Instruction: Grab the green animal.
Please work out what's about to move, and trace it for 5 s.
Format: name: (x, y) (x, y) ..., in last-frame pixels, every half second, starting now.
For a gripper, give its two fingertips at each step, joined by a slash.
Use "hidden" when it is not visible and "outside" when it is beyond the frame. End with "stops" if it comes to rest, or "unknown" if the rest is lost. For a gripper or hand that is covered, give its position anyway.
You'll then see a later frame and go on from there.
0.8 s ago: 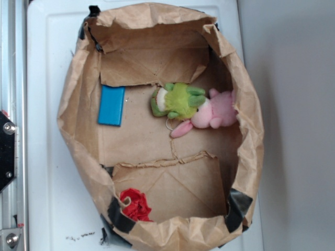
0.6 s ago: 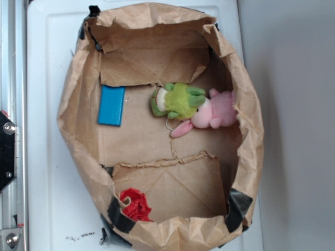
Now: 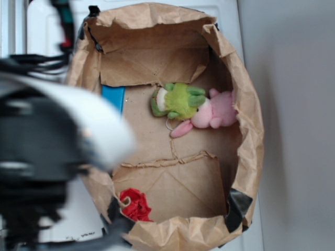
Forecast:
black robot gripper: outside outside (188, 154)/(186, 85) (195, 147)/(193, 84) (194, 147)/(192, 84) (191, 147)/(189, 84) (158, 138)/(156, 75) (151, 126)/(146, 68) (151, 127)/(148, 70) (155, 131)/(153, 74) (175, 137)/(173, 79)

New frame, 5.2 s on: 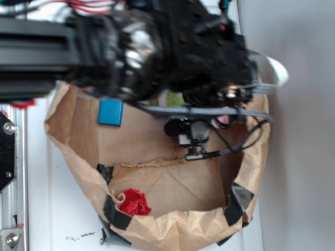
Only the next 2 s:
green plush animal: (178, 101) hidden hidden hidden (213, 118)
pink plush bunny: (211, 112) (211, 112) (211, 112) (209, 118) (206, 127)
black robot gripper: (188, 140)/(186, 83) (180, 135)/(179, 84) (171, 130)/(172, 86) (184, 134)/(184, 90) (211, 145)/(210, 97)

